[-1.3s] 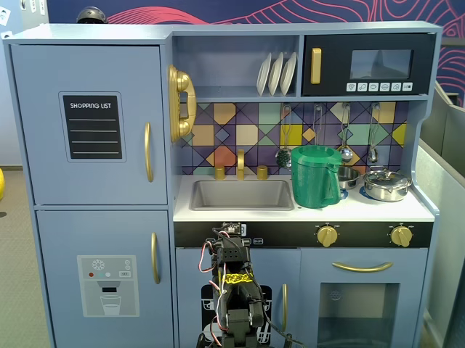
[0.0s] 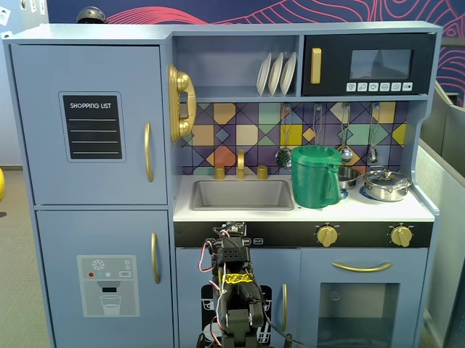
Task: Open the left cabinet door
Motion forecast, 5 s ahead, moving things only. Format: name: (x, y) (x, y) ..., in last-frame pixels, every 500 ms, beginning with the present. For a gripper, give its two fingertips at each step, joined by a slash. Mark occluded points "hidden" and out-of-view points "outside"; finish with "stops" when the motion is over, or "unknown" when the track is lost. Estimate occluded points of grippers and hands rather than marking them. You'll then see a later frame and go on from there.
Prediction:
blue cabinet door with shopping list: (93, 125) (93, 125) (93, 125) (93, 125) (93, 125) (93, 125) (93, 126) (91, 128) (89, 130) (89, 130) (85, 133)
gripper: (238, 304)/(233, 303) (229, 262)/(222, 262) (197, 187)/(191, 190) (170, 170)/(165, 172) (157, 169)/(148, 174) (155, 160)/(146, 164) (126, 165)/(120, 172) (124, 175)/(119, 181) (159, 164)/(153, 169) (187, 170)/(181, 173) (156, 166)/(151, 170)

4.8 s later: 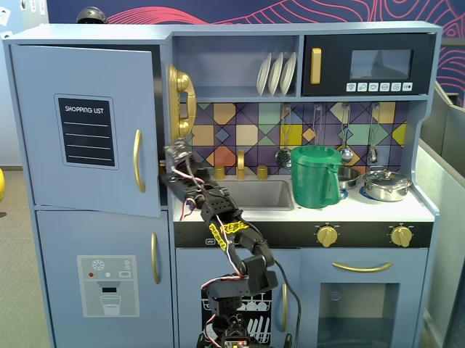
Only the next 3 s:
blue cabinet door with shopping list: (89, 130) (76, 136) (61, 141) (56, 142) (51, 143) (46, 144) (46, 144)
gripper: (172, 165)/(167, 168) (139, 178)/(135, 182) (97, 196)/(94, 202) (130, 190)/(127, 195) (241, 272)/(236, 272) (245, 307)/(240, 306) (245, 306)/(240, 305)

